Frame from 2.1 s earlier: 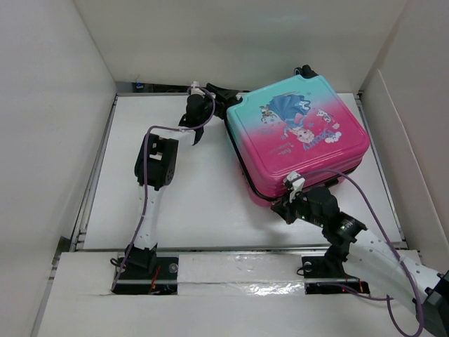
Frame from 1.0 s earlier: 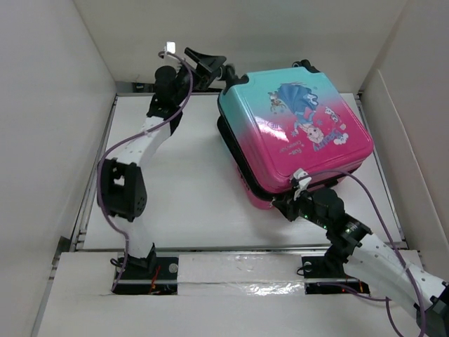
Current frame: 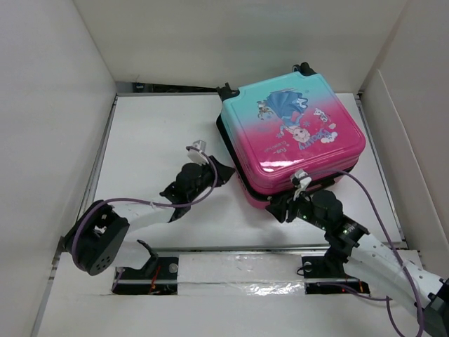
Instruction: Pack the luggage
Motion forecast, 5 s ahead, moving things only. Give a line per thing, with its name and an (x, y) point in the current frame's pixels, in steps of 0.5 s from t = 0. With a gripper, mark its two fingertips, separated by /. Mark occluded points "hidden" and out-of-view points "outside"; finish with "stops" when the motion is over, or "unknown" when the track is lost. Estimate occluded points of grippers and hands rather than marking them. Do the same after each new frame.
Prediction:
pink and teal suitcase: (290, 136) (292, 134) (294, 133) (299, 134) (305, 138) (305, 144) (305, 145) (305, 145) (292, 145) (258, 142) (245, 131)
robot's left gripper: (229, 168)/(232, 167) (248, 179)/(250, 179) (253, 179)/(255, 179) (259, 179)/(260, 179) (214, 156)/(228, 148) (230, 95)/(247, 86) (237, 97)/(251, 88) (242, 95)/(252, 86) (240, 97)/(246, 90) (169, 124)/(175, 117) (159, 152)/(166, 147)
robot's right gripper: (265, 206)/(272, 201) (268, 205)/(274, 201) (270, 205)/(271, 204) (266, 205)/(268, 204) (267, 209)/(268, 208) (263, 214)/(265, 213) (260, 215)/(261, 214) (262, 216)/(263, 215) (264, 217)/(265, 216) (272, 210)/(273, 209) (277, 190)/(278, 189)

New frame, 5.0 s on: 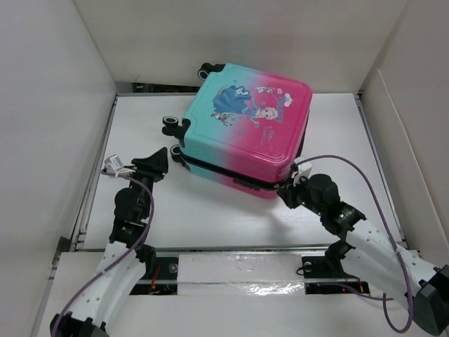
pink and teal suitcase: (244, 131) (251, 132) (253, 133) (254, 132) (254, 132) (253, 132) (253, 132) (254, 132) (257, 133) (265, 134) (268, 137)
robot's left gripper: (158, 152)/(164, 148) (194, 170)/(195, 170) (255, 189)/(257, 190) (275, 181)/(276, 182) (259, 177)/(268, 181) (173, 143)/(189, 134) (172, 139)/(184, 127) (181, 131)/(190, 122) (183, 130)/(192, 123) (193, 138)/(203, 135) (207, 165)/(208, 165)
robot's right gripper: (278, 189)/(280, 189) (296, 190)/(298, 189) (293, 192)/(295, 191) (287, 195)/(289, 194) (273, 189)/(275, 189) (275, 193)/(277, 192) (274, 194)/(276, 193) (274, 195)/(276, 194) (268, 195)/(269, 194) (247, 192)/(248, 190) (225, 192)/(227, 190)

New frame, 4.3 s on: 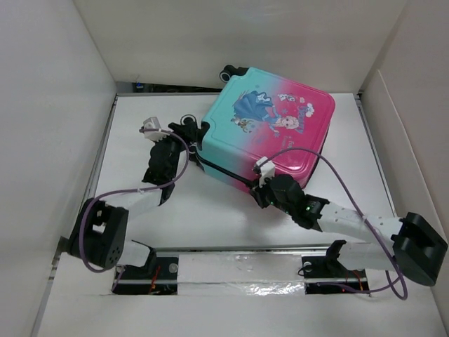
pink and teal suitcase: (264, 133) (267, 136) (270, 138) (268, 138) (260, 133) (259, 133) (260, 133) (261, 133) (262, 133) (254, 129) (242, 130)
robot's left gripper: (184, 129)/(195, 123) (208, 164)/(209, 164) (227, 181)/(228, 182) (243, 186)/(249, 188) (254, 182)/(258, 184) (191, 152)/(208, 149) (171, 148)/(189, 138) (186, 139)/(200, 132) (190, 138)/(201, 134) (202, 147)/(205, 147) (198, 159)/(210, 158)
robot's right gripper: (248, 192)/(249, 190) (224, 189)/(226, 188) (278, 196)/(279, 195) (280, 194)/(281, 194) (256, 191)/(258, 190) (283, 182)/(283, 182) (274, 194)/(274, 194) (275, 164)/(295, 152) (316, 113)/(336, 116) (283, 97)/(298, 94) (268, 87)/(283, 83)

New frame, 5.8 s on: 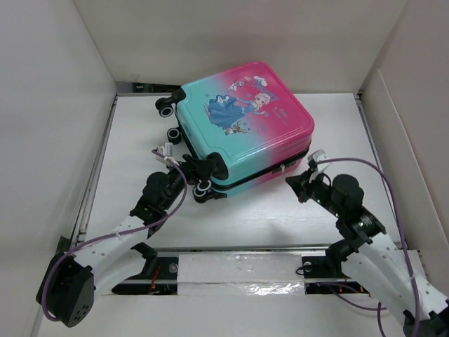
pink and teal suitcase: (241, 129) (241, 129) (241, 129) (243, 128) (243, 128) (243, 128) (244, 128) (246, 128) (250, 129) (258, 126) (260, 124)
robot's left gripper: (201, 162)/(215, 160) (178, 165)/(196, 156) (182, 181)/(200, 176) (194, 171)/(211, 169) (183, 177)/(201, 174) (192, 176)/(209, 174) (203, 172)/(218, 172) (214, 171)/(226, 172) (218, 171)/(229, 173) (262, 169)/(274, 172) (222, 138)/(237, 137)
robot's right gripper: (285, 178)/(285, 178) (286, 189)/(292, 186) (277, 186)/(288, 180) (273, 175)/(280, 170) (280, 176)/(290, 170) (282, 167)/(291, 162) (283, 166)/(283, 165) (244, 192)/(245, 191) (223, 196)/(224, 196) (246, 213)/(246, 213) (255, 219)/(255, 219)

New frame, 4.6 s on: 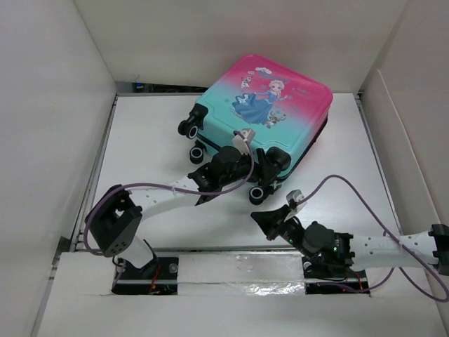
pink and teal suitcase: (260, 124) (260, 124) (260, 124) (260, 124) (260, 124) (260, 125) (245, 132) stops
robot's left gripper: (265, 167)/(278, 169) (200, 129)/(219, 126) (171, 131)/(198, 137) (178, 125)/(201, 134) (185, 126)/(199, 132) (188, 131)/(199, 134) (184, 160)/(194, 158) (183, 163)/(193, 160) (186, 163)/(196, 160) (187, 165)/(196, 161) (188, 160)/(196, 156)
robot's right gripper: (251, 213)/(251, 213) (255, 219)/(255, 219) (254, 218)/(255, 217) (255, 218)/(257, 217) (255, 220)/(258, 218) (266, 213)/(266, 213) (281, 177)/(281, 177) (284, 194)/(284, 194) (281, 194)/(289, 192) (281, 185)/(282, 185) (257, 191)/(259, 191)

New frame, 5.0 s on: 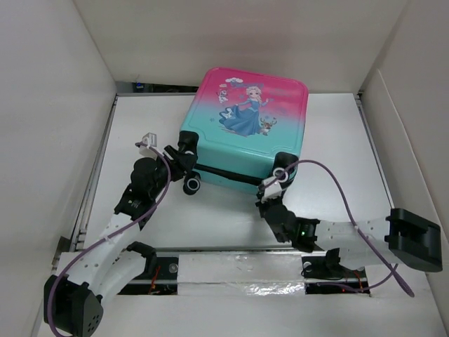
pink and teal suitcase: (243, 133) (264, 137) (275, 139) (277, 141) (274, 141) stops
robot's left gripper: (188, 160)/(196, 156) (217, 174)/(225, 172) (245, 182)/(253, 180) (232, 177)/(241, 174) (214, 176)/(229, 174) (199, 171)/(208, 170) (204, 178)/(206, 177) (213, 179)/(215, 179) (214, 179)/(215, 179) (217, 180)/(218, 180) (217, 182)/(219, 182)
robot's right gripper: (257, 191)/(258, 191) (217, 188)/(218, 187) (236, 196)/(237, 195) (210, 192)/(214, 190) (219, 217)/(232, 205) (217, 194)/(237, 181) (219, 188)/(239, 177) (213, 185)/(233, 171) (219, 192)/(238, 175) (220, 197)/(239, 180) (236, 197)/(249, 191)

